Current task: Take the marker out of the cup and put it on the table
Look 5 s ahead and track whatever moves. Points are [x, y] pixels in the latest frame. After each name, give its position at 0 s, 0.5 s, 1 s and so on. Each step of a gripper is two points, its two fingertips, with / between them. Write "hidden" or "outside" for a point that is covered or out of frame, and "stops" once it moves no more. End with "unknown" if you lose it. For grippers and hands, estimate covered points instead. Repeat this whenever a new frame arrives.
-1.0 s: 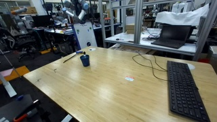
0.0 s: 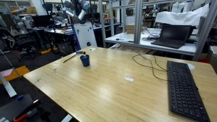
gripper: outside outside/[52, 3] [75, 14]/[60, 14] [77, 25]/[62, 24] [76, 27]/[61, 26] [76, 31]/[62, 30] [83, 43]/[71, 43] [85, 46]/[74, 46] [88, 50]/[78, 50] [89, 52]/[79, 52] [90, 54]/[81, 53]

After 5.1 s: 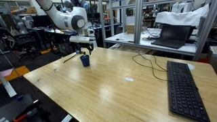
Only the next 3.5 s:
black and white marker: [85, 59] [85, 59] [86, 58] [87, 51] [91, 46] [92, 58] [90, 68] [90, 72]
gripper: [90, 54]/[81, 53] [89, 55]/[85, 55] [88, 54]/[86, 54] [89, 47]/[87, 47] [93, 37]/[91, 37] [96, 54]/[94, 54] [94, 63]/[92, 63] [96, 65]/[92, 64]

